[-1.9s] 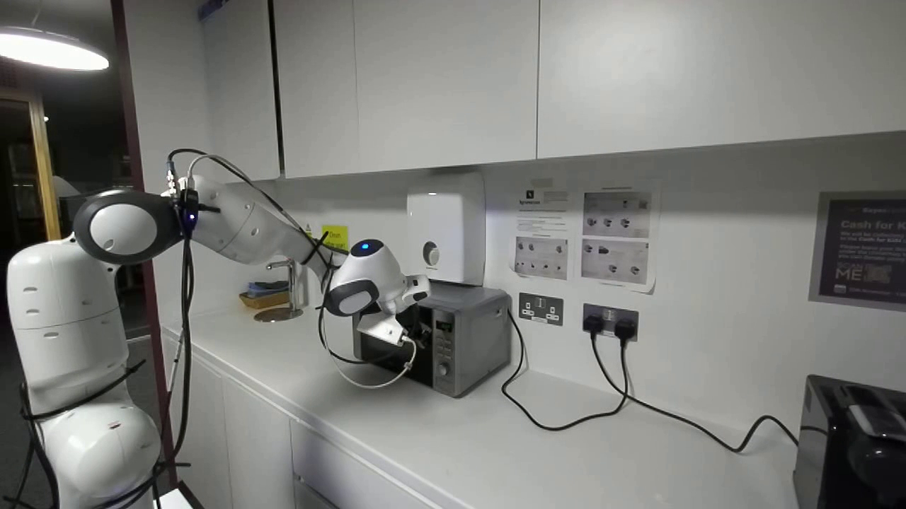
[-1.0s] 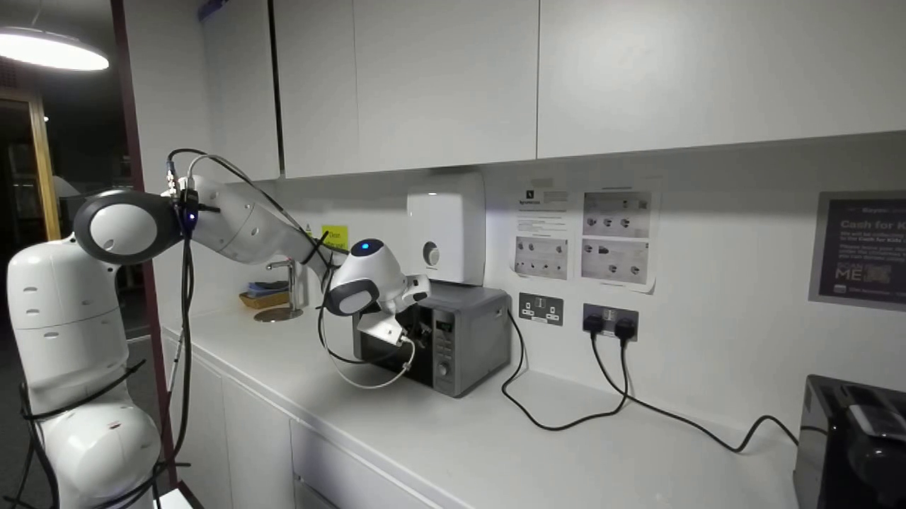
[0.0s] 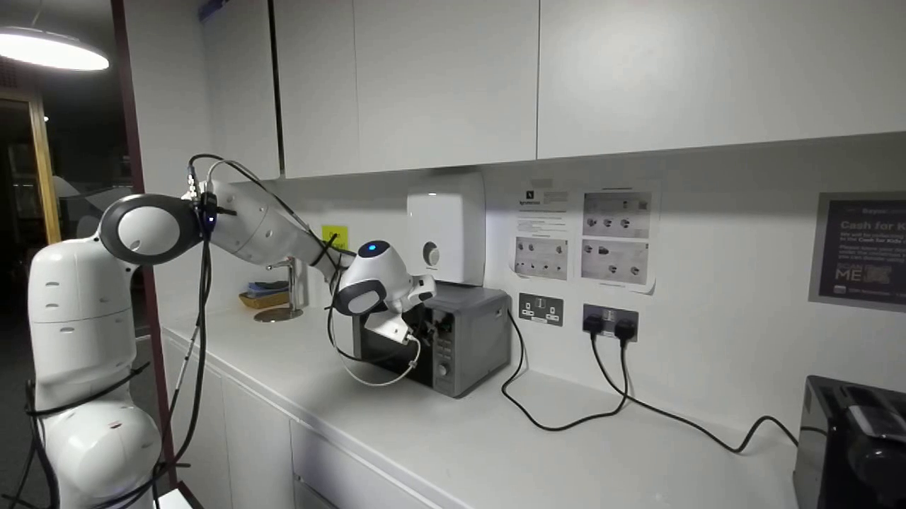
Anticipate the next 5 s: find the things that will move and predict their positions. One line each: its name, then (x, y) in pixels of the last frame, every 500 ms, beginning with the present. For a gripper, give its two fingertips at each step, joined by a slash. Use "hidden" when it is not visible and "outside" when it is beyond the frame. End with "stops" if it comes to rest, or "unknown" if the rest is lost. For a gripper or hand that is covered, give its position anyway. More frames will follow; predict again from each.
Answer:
gripper: (430, 342)/(430, 342) (434, 342)/(434, 342) (435, 342)/(435, 342) (436, 342)/(435, 342) (436, 342)/(435, 342) (436, 342)/(436, 342) (436, 342)/(436, 342) (444, 345)/(443, 345) (448, 348)/(448, 348) (443, 350)/(443, 350) (432, 345)/(432, 345)

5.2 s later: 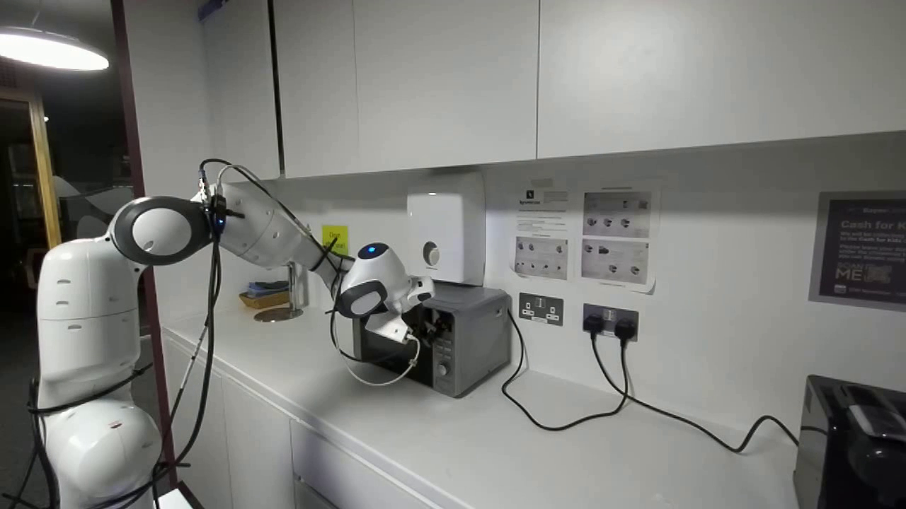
gripper: (430, 343)/(430, 343) (431, 342)/(431, 342) (433, 341)/(433, 341) (436, 342)/(436, 342) (436, 343)/(436, 343) (437, 342)/(437, 342) (437, 344)/(437, 344) (438, 345)/(438, 345) (437, 354)/(437, 354) (422, 344)/(422, 344) (410, 328)/(409, 328)

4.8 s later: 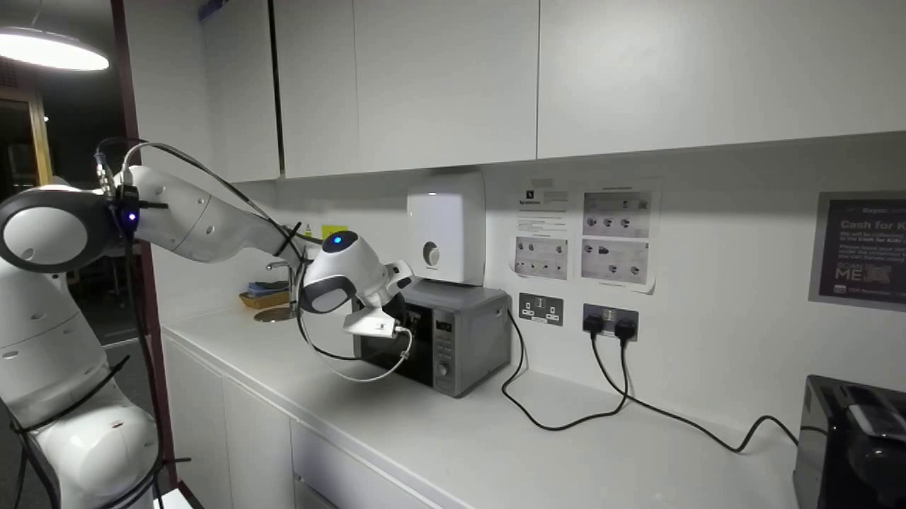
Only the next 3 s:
gripper: (414, 334)/(413, 334) (405, 324)/(405, 324) (403, 327)/(403, 327) (402, 329)/(402, 329) (402, 331)/(398, 330) (404, 336)/(386, 330) (405, 335)/(382, 328)

